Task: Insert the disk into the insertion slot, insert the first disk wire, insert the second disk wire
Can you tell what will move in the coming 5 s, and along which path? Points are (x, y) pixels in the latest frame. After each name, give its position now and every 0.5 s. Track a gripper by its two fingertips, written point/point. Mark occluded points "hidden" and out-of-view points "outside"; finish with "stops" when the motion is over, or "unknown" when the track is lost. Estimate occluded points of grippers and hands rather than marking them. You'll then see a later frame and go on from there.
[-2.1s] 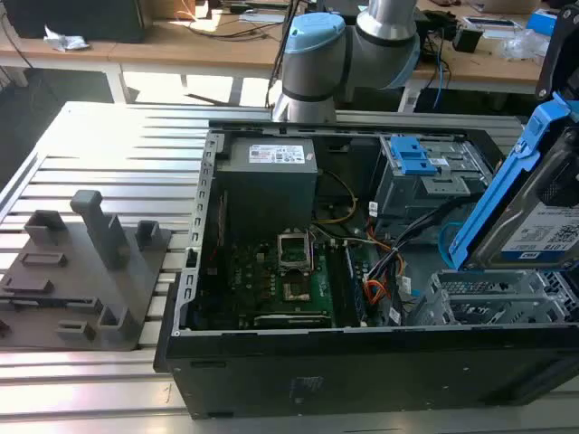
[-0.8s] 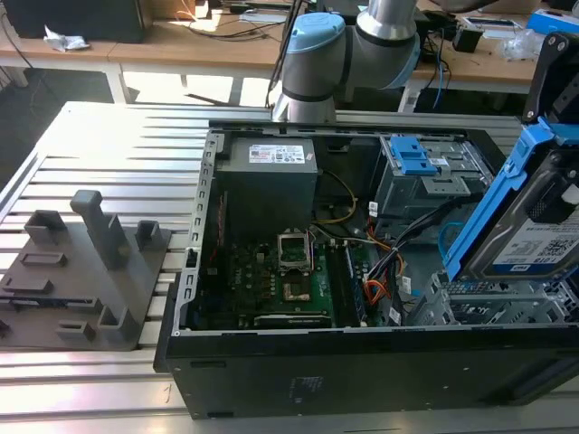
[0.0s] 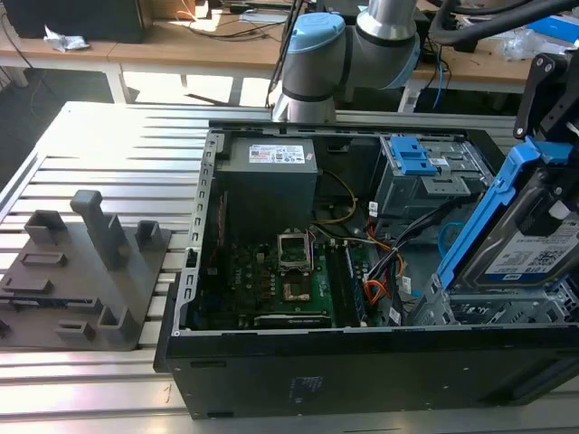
hard disk in blue caddy: (533, 224) (532, 227) (532, 229) (531, 231) (530, 234) (526, 239) (521, 246) (515, 254) (510, 260) (505, 267) (502, 271)
gripper: (513, 205)/(530, 230) (510, 210)/(526, 235) (510, 210)/(525, 234) (511, 207)/(526, 229) (511, 211)/(526, 233) (509, 215)/(523, 237) (504, 222)/(518, 244) (498, 230)/(511, 252) (494, 236)/(506, 258) (489, 243)/(501, 264) (485, 249)/(496, 270)

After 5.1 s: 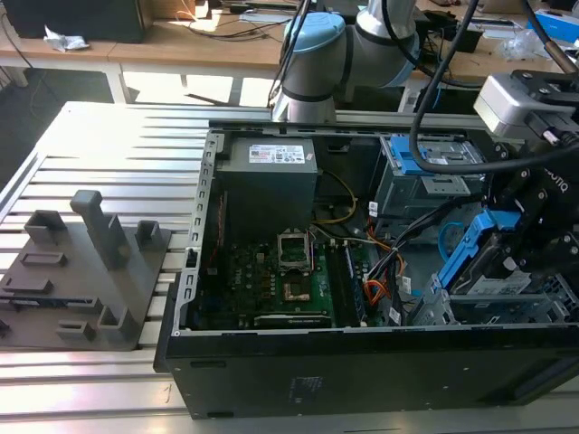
hard disk in blue caddy: (501, 272) (499, 276) (493, 284) (480, 302) stops
gripper: (484, 250)/(495, 271) (481, 254)/(492, 275) (481, 254)/(492, 275) (480, 251)/(494, 278) (484, 261)/(488, 269) (486, 264)/(486, 265) (486, 264)/(486, 265) (487, 264)/(488, 265) (499, 262)/(499, 263) stops

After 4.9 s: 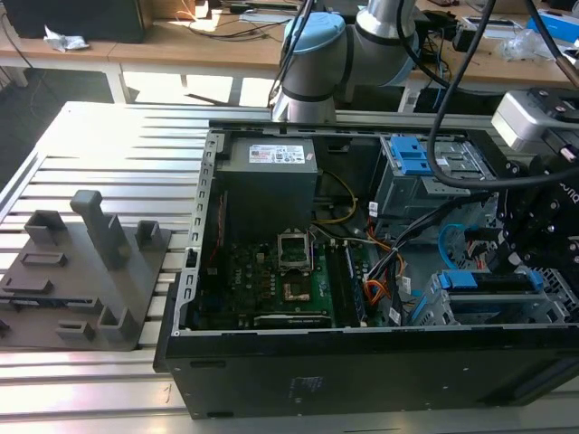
gripper: (501, 265)/(501, 266) (500, 271)/(500, 271) (502, 270)/(502, 271) (502, 270)/(502, 271) (502, 270)/(502, 271) (504, 268)/(504, 269) (511, 260)/(512, 261) (516, 245)/(517, 246) (505, 227)/(505, 227) (496, 213)/(496, 213) (496, 212)/(496, 213)

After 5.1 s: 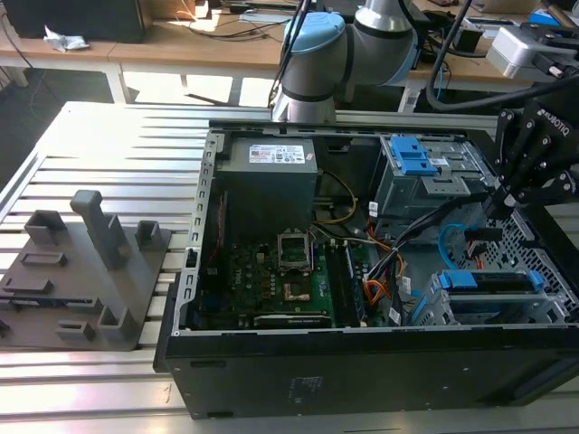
gripper: (496, 212)/(496, 213) (491, 206)/(500, 219) (491, 205)/(499, 218) (486, 203)/(494, 216) (492, 210)/(500, 223) (492, 214)/(499, 227) (489, 221)/(495, 234) (488, 225)/(494, 237) (490, 229)/(492, 233) (490, 229)/(492, 233) (496, 229)/(499, 233)

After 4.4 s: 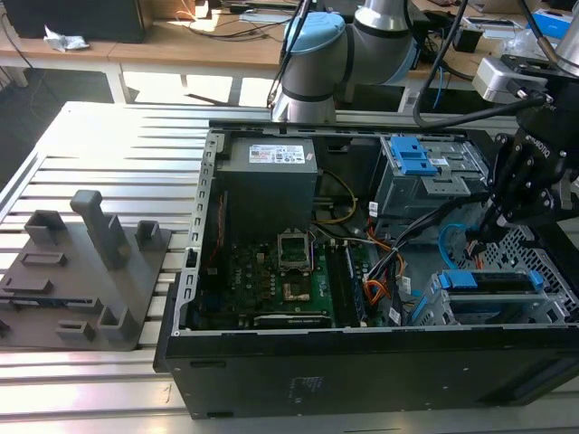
disk power wire with black connector: (481, 243) (485, 243) (488, 242) (491, 242) (493, 242) (495, 242) (496, 242) (495, 243) (493, 244) (492, 247) (491, 249)
gripper: (490, 229)/(492, 233) (494, 229)/(497, 233) (499, 228)/(502, 233) (503, 228)/(505, 232) (509, 228)/(511, 233) (512, 229)/(515, 233) (512, 229)/(515, 233) (509, 229)/(511, 233) (505, 231)/(507, 235) (505, 233)/(507, 237) (503, 237)/(505, 241)

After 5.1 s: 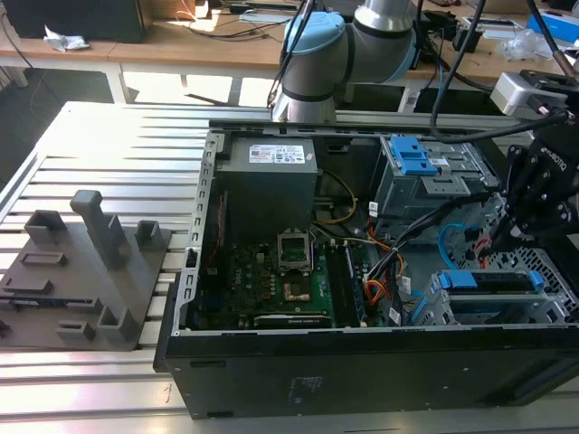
disk power wire with black connector: (490, 250) (489, 252) (488, 254) (487, 255) (487, 256) (487, 257) (488, 256) (490, 255) (492, 256) (494, 258) (495, 261)
gripper: (503, 238)/(505, 243) (501, 244)/(503, 248) (500, 247)/(502, 251) (499, 249)/(502, 253) (499, 250)/(501, 254) (498, 250)/(500, 255) (498, 251)/(500, 256) (502, 246)/(504, 250) (509, 252)/(511, 257) (512, 263)/(514, 268) (510, 262)/(513, 267)

